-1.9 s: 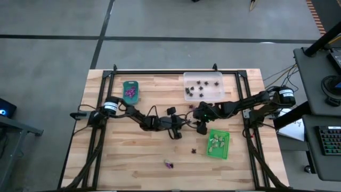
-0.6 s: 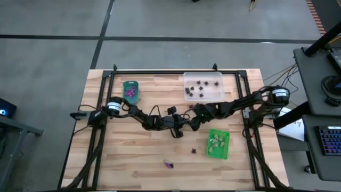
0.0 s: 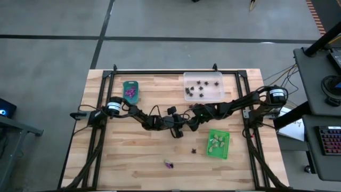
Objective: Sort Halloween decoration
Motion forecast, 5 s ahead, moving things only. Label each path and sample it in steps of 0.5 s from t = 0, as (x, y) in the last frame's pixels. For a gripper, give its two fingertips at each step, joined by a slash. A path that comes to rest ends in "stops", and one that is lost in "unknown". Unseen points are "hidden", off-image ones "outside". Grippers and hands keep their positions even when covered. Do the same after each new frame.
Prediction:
black toy spider: (187, 122) (187, 122) (187, 121) (188, 115) (190, 98) (192, 85) (191, 82) stops
robot's left gripper: (187, 119)/(187, 121) (187, 120)/(187, 121) (186, 119)/(187, 122) (184, 116)/(184, 119) (173, 112)/(174, 114) stops
robot's right gripper: (188, 123)/(190, 121) (189, 122)/(189, 122) (189, 122)/(189, 122) (188, 119)/(188, 119) (189, 93)/(189, 93) (195, 81)/(195, 81) (193, 82)/(194, 82) (190, 83)/(193, 81) (192, 83)/(196, 79) (192, 86)/(196, 81) (190, 108)/(193, 102)

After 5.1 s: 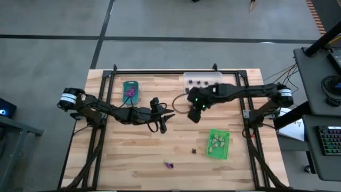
robot's left gripper: (174, 111)/(175, 114) (174, 111)/(175, 114) (172, 110)/(173, 112) (172, 110)/(173, 113) (172, 110)/(173, 113) (172, 110)/(173, 112) (173, 111)/(173, 114) (175, 117)/(175, 120) (176, 122)/(176, 126) (176, 120)/(176, 126) (177, 119)/(177, 126)
robot's right gripper: (190, 112)/(193, 106) (190, 122)/(193, 116) (192, 113)/(197, 108) (191, 112)/(196, 108) (192, 111)/(196, 108) (193, 111)/(193, 110) (192, 115)/(192, 114) (182, 121)/(182, 121) (179, 125)/(179, 125) stops

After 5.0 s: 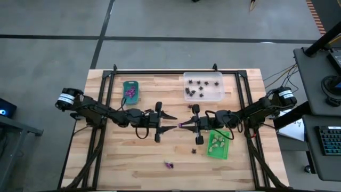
purple decoration: (180, 125) (180, 125) (180, 125) (180, 125) (169, 112) (162, 105) hidden hidden hidden hidden hidden
robot's left gripper: (177, 119)/(177, 126) (180, 121)/(180, 127) (180, 122)/(180, 126) (180, 124)/(180, 124) (177, 117)/(177, 117) (151, 96)/(151, 96) (130, 90)/(130, 90) (127, 88)/(130, 89) (132, 89)/(135, 91) (150, 97)/(153, 100) (151, 97)/(154, 100)
robot's right gripper: (179, 126)/(179, 125) (179, 126)/(179, 125) (179, 126)/(179, 125) (179, 127)/(179, 124) (180, 124)/(180, 118) (181, 120)/(182, 115) (181, 121)/(181, 115) (181, 119)/(181, 114) (182, 116)/(183, 113) (187, 110)/(189, 109) (188, 108)/(188, 108)

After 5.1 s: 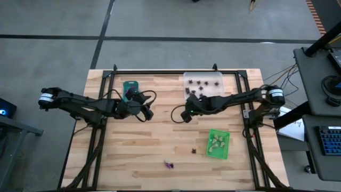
robot's left gripper: (151, 97)/(154, 100) (151, 97)/(154, 100) (151, 97)/(154, 100) (154, 101)/(156, 104) (164, 116)/(165, 120) (180, 120)/(180, 124) (183, 115)/(183, 118) (184, 110)/(184, 116) (185, 112)/(184, 120) stops
robot's right gripper: (188, 108)/(188, 108) (190, 108)/(190, 108) (190, 108)/(190, 108) (182, 116)/(182, 116) (182, 118)/(182, 118) (184, 118)/(184, 118) (185, 115)/(185, 115) (187, 113)/(187, 113) stops

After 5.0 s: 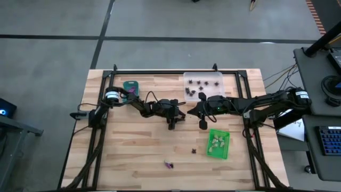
black toy spider: (183, 117) (183, 114) (190, 99) (195, 89) (198, 83) (199, 84) stops
robot's left gripper: (184, 114)/(184, 118) (185, 113)/(185, 117) (190, 98)/(190, 102) (195, 83)/(196, 86) (196, 81)/(198, 84) (198, 80)/(200, 85) (190, 89)/(191, 95) (173, 118)/(172, 125) (164, 142)/(161, 149) (164, 148)/(161, 155) (167, 155)/(164, 162)
robot's right gripper: (187, 113)/(187, 113) (187, 113)/(187, 113) (192, 111)/(192, 111) (197, 109)/(197, 109) (197, 110)/(197, 110) (197, 111)/(197, 111) (197, 115)/(197, 115) (199, 124)/(199, 124) (202, 136)/(202, 136) (210, 142)/(210, 142) (209, 141)/(209, 141)

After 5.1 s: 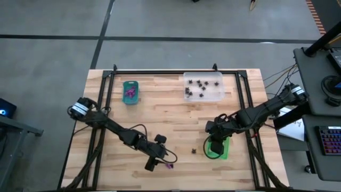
pale toy skull: (166, 162) (166, 162) (166, 162) (166, 162) (166, 162) (166, 161) (165, 159) (165, 157) (166, 154) (167, 151) (167, 146)
robot's left gripper: (168, 155)/(165, 162) (167, 158)/(165, 165) (168, 159)/(166, 166) (168, 161)/(166, 164) (168, 160)/(167, 163) (167, 158)/(166, 162) (166, 157)/(165, 162) (166, 156)/(165, 158) (167, 154)/(166, 156) (168, 150)/(168, 152) (169, 144)/(169, 146)
robot's right gripper: (209, 141)/(209, 141) (209, 141)/(209, 141) (209, 141)/(209, 141) (208, 141)/(208, 141) (209, 142)/(209, 142) (209, 141)/(209, 141) (209, 141)/(209, 141) (209, 141)/(209, 141) (208, 141)/(208, 141) (199, 141)/(199, 141) (184, 142)/(184, 142)

